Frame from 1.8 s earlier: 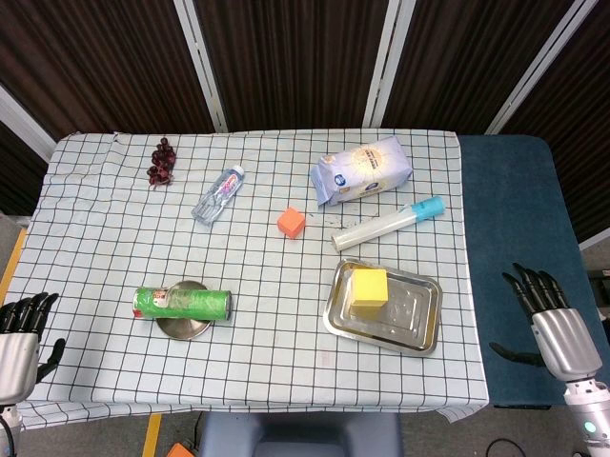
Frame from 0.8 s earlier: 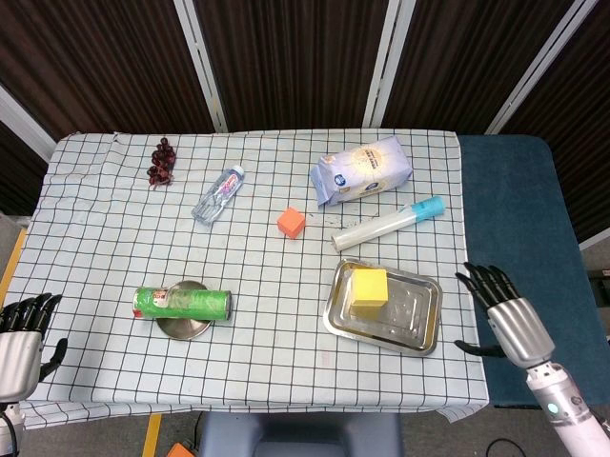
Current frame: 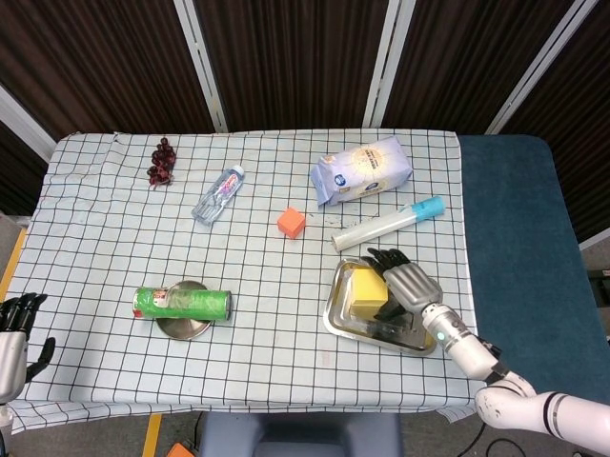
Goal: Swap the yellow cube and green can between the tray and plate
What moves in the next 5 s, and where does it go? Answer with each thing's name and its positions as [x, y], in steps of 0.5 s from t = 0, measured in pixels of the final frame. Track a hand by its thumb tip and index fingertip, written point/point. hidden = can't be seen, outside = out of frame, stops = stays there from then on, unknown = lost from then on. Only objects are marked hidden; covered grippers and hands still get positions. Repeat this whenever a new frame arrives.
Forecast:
yellow cube: [369, 288] [363, 280] [336, 272] [293, 262] [281, 253] stops
green can: [182, 304] [182, 304] [182, 304] [182, 304] [182, 304] [182, 304] [182, 304] [182, 304] [182, 304] [183, 303] [193, 296]
left robot hand: [51, 338]/[46, 295] [50, 339]/[44, 295] [51, 340]/[46, 296] [52, 340]/[48, 297] [51, 340]/[46, 297] [55, 341]/[51, 298] [64, 343]/[62, 300] [96, 338]/[98, 290] [153, 334]/[162, 286] [179, 325]/[192, 277] [190, 316]/[201, 275]
right robot hand: [375, 317]/[362, 257] [361, 302]/[357, 252] [330, 290]/[328, 247] [288, 281]/[283, 237] [274, 279]/[263, 232] [273, 296]/[250, 240] [328, 306]/[302, 246] [444, 340]/[436, 276] [472, 345]/[478, 277] [483, 349]/[494, 279] [481, 350]/[491, 280]

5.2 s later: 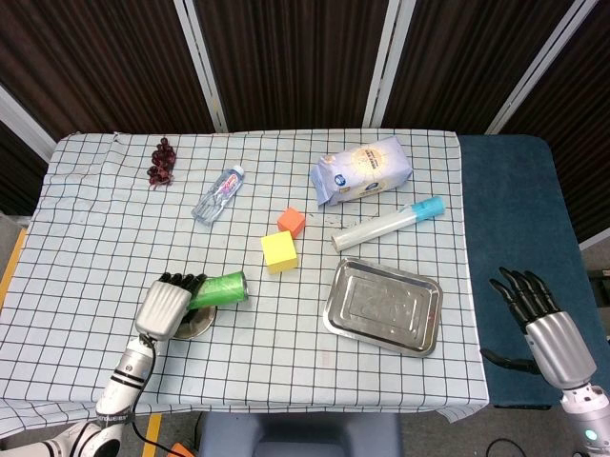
yellow cube: [279, 252] [279, 252] [279, 252] [279, 252] [279, 252] [279, 252] [279, 252] [278, 251] [261, 249] [185, 272] [171, 293]
green can: [200, 292] [251, 319] [272, 333] stops
left robot hand: [195, 312]/[205, 276] [244, 336]/[259, 302] [266, 348]/[286, 315] [266, 341]/[291, 304] [270, 314]/[294, 274] [287, 290]/[311, 251] [284, 278]/[305, 237] [275, 272]/[294, 230] [257, 267]/[274, 226] [182, 289]/[194, 247] [168, 310]/[179, 268]
right robot hand: [480, 350]/[490, 280] [482, 354]/[492, 283] [484, 356]/[495, 283] [484, 355]/[494, 283] [482, 358]/[488, 287] [482, 362]/[486, 290] [480, 362]/[485, 291] [480, 362]/[483, 291] [479, 362]/[482, 291] [478, 358]/[484, 287] [478, 356]/[484, 284]

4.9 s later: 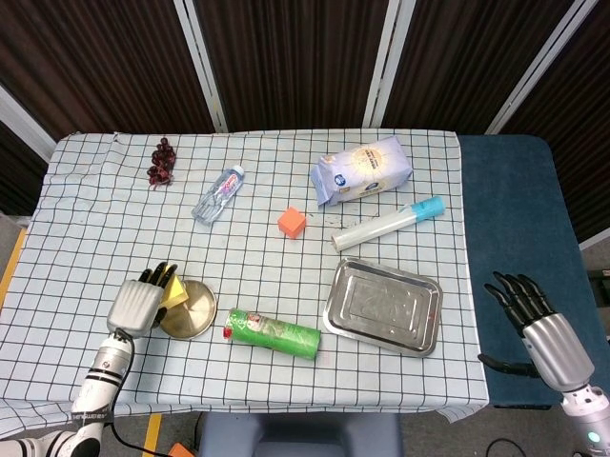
yellow cube: [169, 291] [178, 300] [182, 305] stops
green can: [273, 334] [273, 334] [273, 334] [273, 334] [273, 334] [273, 334] [271, 333] [268, 324] [293, 305] [368, 296] [385, 307]
left robot hand: [166, 308]/[176, 266] [175, 317]/[188, 275] [175, 323]/[189, 279] [156, 326]/[167, 278] [93, 335]/[96, 285] [81, 344]/[83, 294] [87, 347]/[90, 300] [90, 351]/[94, 303] [92, 352]/[97, 305] [94, 354]/[100, 308] [96, 356]/[103, 310]
right robot hand: [478, 356]/[484, 285] [478, 356]/[485, 284] [478, 355]/[484, 284] [475, 354]/[480, 283] [443, 353]/[437, 284] [351, 362]/[323, 300] [286, 369]/[258, 315] [272, 344]/[258, 301] [295, 322]/[287, 282] [367, 314]/[365, 271] [389, 322]/[380, 271]

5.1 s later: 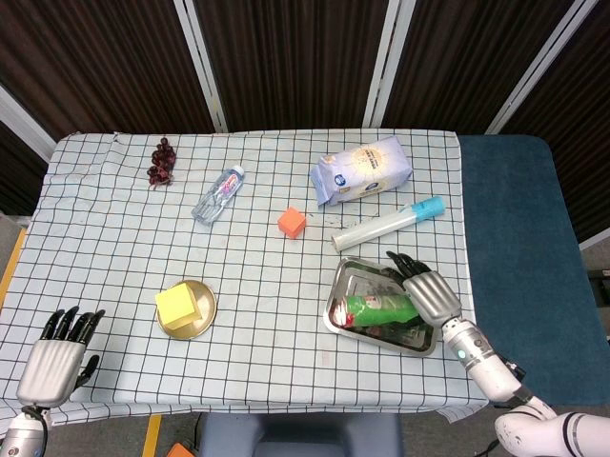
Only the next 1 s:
left robot hand: [96, 356]/[104, 310] [91, 353]/[96, 308] [74, 347]/[74, 300]
right robot hand: [394, 324]/[383, 270] [422, 317]/[418, 250] [502, 312]/[532, 248]

